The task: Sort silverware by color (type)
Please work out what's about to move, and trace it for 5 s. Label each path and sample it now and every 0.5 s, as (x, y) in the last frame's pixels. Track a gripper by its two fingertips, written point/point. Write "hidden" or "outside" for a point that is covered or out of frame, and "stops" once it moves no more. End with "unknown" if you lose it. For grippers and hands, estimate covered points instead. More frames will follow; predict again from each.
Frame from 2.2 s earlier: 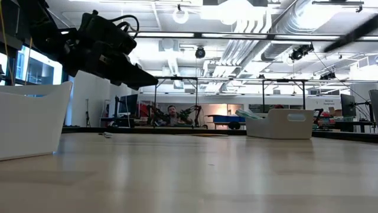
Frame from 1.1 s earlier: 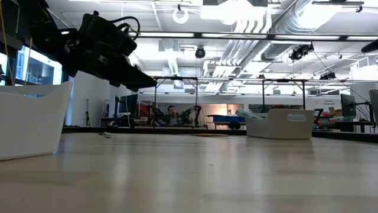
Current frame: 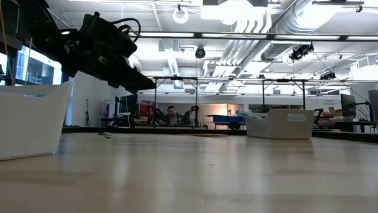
gray plastic knife: (106, 135) (106, 135) (106, 135) (106, 135) (105, 135) (105, 134) (111, 125) (150, 93) (181, 68) (185, 66) (187, 64)
robot's left gripper: (155, 86)/(151, 83) (156, 86)/(153, 83) (140, 100)/(137, 97) (107, 111)/(104, 110) (114, 127)/(104, 129) (109, 136)/(103, 137) (129, 124)/(127, 124) (177, 61)/(177, 60) (186, 32)/(185, 31) (184, 24)/(183, 23) (185, 24)/(185, 22)
robot's right gripper: outside outside outside (300, 86)/(300, 86) (275, 82)/(275, 82) (273, 81)/(273, 81) (270, 83)/(270, 83) (226, 69)/(225, 72) (197, 63)/(201, 71) (188, 54)/(194, 62) (177, 47)/(182, 56)

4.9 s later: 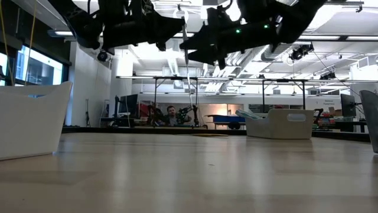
gray plastic knife: (187, 64) (188, 64) (216, 69) (252, 87) (255, 106) (253, 115) stops
robot's left gripper: (185, 24)/(185, 22) (186, 29)/(185, 27) (179, 52)/(178, 46) (171, 63)/(170, 58) (170, 65)/(169, 60) (171, 67)/(170, 62) (174, 71)/(172, 65) (172, 79)/(170, 73) (171, 81)/(169, 76) (171, 87)/(170, 83) (168, 94)/(169, 92)
robot's right gripper: (182, 47)/(186, 56) (177, 57)/(177, 58) (213, 68)/(213, 68) (251, 96)/(251, 96) (255, 109)/(256, 109) (237, 93)/(240, 93) (220, 118)/(223, 119) (224, 135)/(226, 135) (215, 127)/(217, 127) (211, 125)/(214, 125) (211, 130)/(214, 130)

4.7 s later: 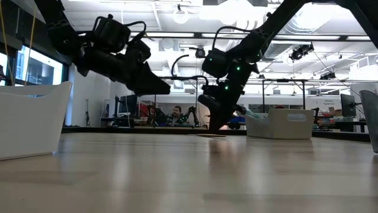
wooden knife: (207, 135) (207, 135) (206, 135) (195, 137) (187, 139) (179, 140) (175, 141) (171, 142) (166, 143) (156, 141) (158, 140)
robot's left gripper: (170, 92)/(170, 88) (168, 94)/(169, 92) (156, 96)/(156, 96) (147, 103)/(147, 103) (143, 108)/(143, 108) (142, 109)/(142, 109) (139, 113)/(139, 112) (146, 122)/(147, 122) (161, 108)/(160, 107) (146, 121)/(146, 121) (135, 134)/(135, 134)
robot's right gripper: (210, 130)/(213, 130) (211, 132)/(214, 132) (211, 139)/(212, 139) (204, 143)/(205, 143) (181, 135)/(187, 139) (193, 138)/(194, 139) (159, 128)/(159, 128) (181, 108)/(181, 108) (197, 95)/(197, 95) (205, 120)/(205, 120) (207, 131)/(207, 131)

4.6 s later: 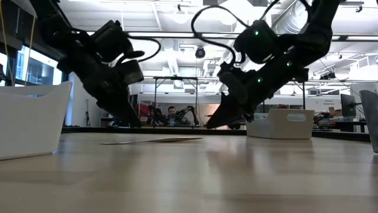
wooden knife: (154, 141) (159, 140) (164, 140) (169, 140) (171, 140) (170, 140) (155, 136) (138, 138) (131, 142) (128, 141) (126, 140)
white plastic bin: (25, 121) (25, 121) (25, 121) (25, 121) (25, 121) (25, 121) (25, 121) (25, 121) (25, 121) (28, 114) (32, 108)
robot's left gripper: (142, 126)/(141, 126) (134, 138)/(134, 138) (153, 120)/(153, 120) (159, 114)/(156, 112) (188, 122)/(183, 121) (192, 144)/(187, 145) (178, 146)/(178, 146) (165, 95)/(165, 95) (140, 124)/(133, 125) (138, 145)/(125, 147) (136, 143)/(127, 146)
robot's right gripper: (206, 126)/(206, 126) (208, 133)/(208, 133) (209, 139)/(209, 139) (208, 140)/(208, 140) (219, 109)/(219, 109) (249, 73)/(249, 73) (251, 72)/(251, 72) (252, 72)/(252, 72) (255, 68)/(255, 68) stops

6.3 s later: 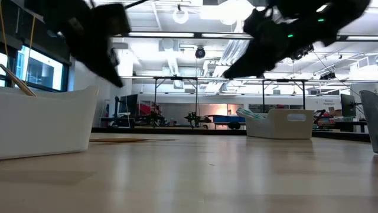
wooden knife: (130, 140) (130, 140) (130, 140) (136, 140) (130, 136) (128, 138) (127, 140) (129, 140) (130, 134) (132, 128) (135, 133)
robot's left gripper: (123, 85)/(123, 85) (116, 121)/(118, 119) (126, 141)/(129, 141) (120, 147)/(120, 148) (124, 125)/(123, 125) (129, 111)/(129, 111) (138, 136)/(134, 137) (134, 143)/(133, 143) (137, 135)/(137, 135) (138, 120)/(138, 120) (144, 130)/(144, 130)
robot's right gripper: (226, 75)/(226, 75) (210, 94)/(210, 94) (208, 88)/(208, 89) (205, 82)/(206, 84) (204, 83)/(205, 84) (205, 85)/(206, 86) stops

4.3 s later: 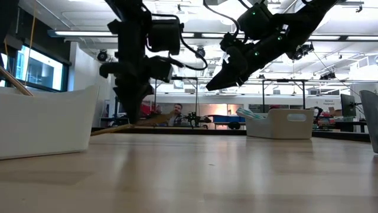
wooden knife: (130, 125) (135, 131) (136, 135) (138, 140) stops
robot's left gripper: (134, 124)/(134, 124) (142, 127)/(142, 127) (146, 133)/(146, 133) (142, 132)/(140, 132) (132, 146)/(131, 146) (138, 140)/(138, 140) (145, 134)/(145, 134) (144, 141)/(144, 141) (150, 133)/(150, 133) (122, 136)/(119, 135) (95, 140)/(91, 140)
robot's right gripper: (207, 87)/(208, 89) (207, 88)/(208, 89) (201, 95)/(201, 98) (191, 115)/(193, 118) (189, 110)/(190, 113) (189, 114)/(190, 113) (191, 119)/(191, 117) (179, 134)/(181, 133) (180, 142)/(182, 141) stops

